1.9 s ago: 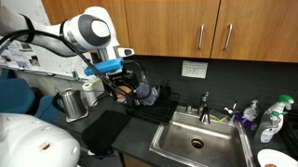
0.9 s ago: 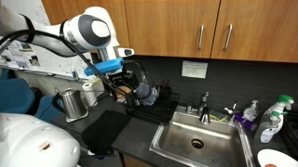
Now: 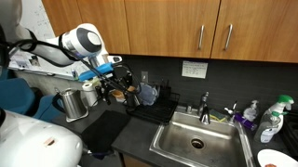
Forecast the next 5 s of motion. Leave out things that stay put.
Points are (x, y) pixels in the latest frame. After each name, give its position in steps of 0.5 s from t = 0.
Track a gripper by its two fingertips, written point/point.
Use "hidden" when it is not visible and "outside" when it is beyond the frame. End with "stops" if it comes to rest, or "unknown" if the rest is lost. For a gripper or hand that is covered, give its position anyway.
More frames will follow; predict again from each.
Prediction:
gripper: (127, 99)/(111, 104) (123, 97)/(109, 104) (115, 96)/(102, 104) (110, 95)/(98, 103) (109, 95)/(98, 104) (100, 90)/(89, 99) (99, 88)/(88, 94) (103, 91)/(91, 95) (99, 100)/(86, 104) (100, 100)/(88, 104) (109, 101)/(96, 104)

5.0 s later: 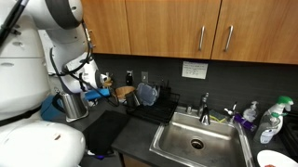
gripper: (109, 101)/(96, 104) (111, 105)/(99, 106) (110, 107)/(98, 108) (111, 111)/(99, 112) (113, 112)/(101, 113) (112, 113)/(100, 114) (112, 118)/(100, 118) (108, 120)/(97, 120) (110, 120)/(99, 120) stops

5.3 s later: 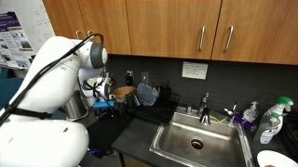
gripper: (111, 119)/(100, 120) (107, 120)/(96, 121) (106, 120)/(94, 122) (106, 120)/(94, 122) (103, 121)/(91, 123) (104, 121)/(92, 123) (100, 120)/(89, 123) (96, 120)/(84, 122) (100, 119)/(88, 121) (101, 120)/(89, 122) (106, 121)/(94, 123)

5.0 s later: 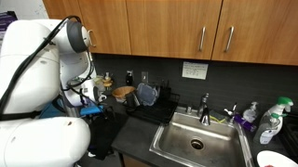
black cloth: (101, 133) (101, 133) (101, 133) (101, 133) (99, 132) (97, 132) (96, 131) (95, 130) (96, 128) stops
gripper: (106, 121)/(94, 123) (106, 122)/(95, 124) (104, 122)/(96, 123) (102, 122)/(100, 122) (101, 121)/(100, 122) (94, 121)/(93, 121) (92, 118)/(92, 118) (93, 116)/(93, 116) (95, 112)/(94, 112) (98, 110)/(97, 110) (99, 109)/(99, 109)

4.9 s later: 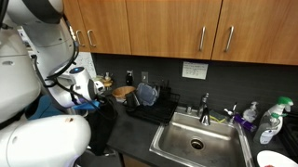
gripper: (99, 109)/(99, 109) (101, 110)/(100, 110) (105, 109)/(104, 109) (108, 109)/(107, 109) (108, 109)/(107, 109) (100, 106)/(93, 107) (96, 107)/(84, 110) (97, 106)/(84, 110) (98, 106)/(86, 110) (99, 107)/(87, 110) (93, 112)/(81, 113)

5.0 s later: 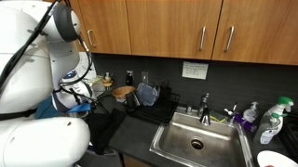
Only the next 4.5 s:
gripper: (93, 112)/(81, 113) (91, 117)/(78, 117) (92, 118)/(81, 115) (94, 116)/(83, 114) (102, 115)/(90, 112) (102, 119)/(91, 115) (104, 121)/(93, 117) (104, 122)/(93, 118) (103, 125)/(92, 121) (105, 126)/(94, 121)

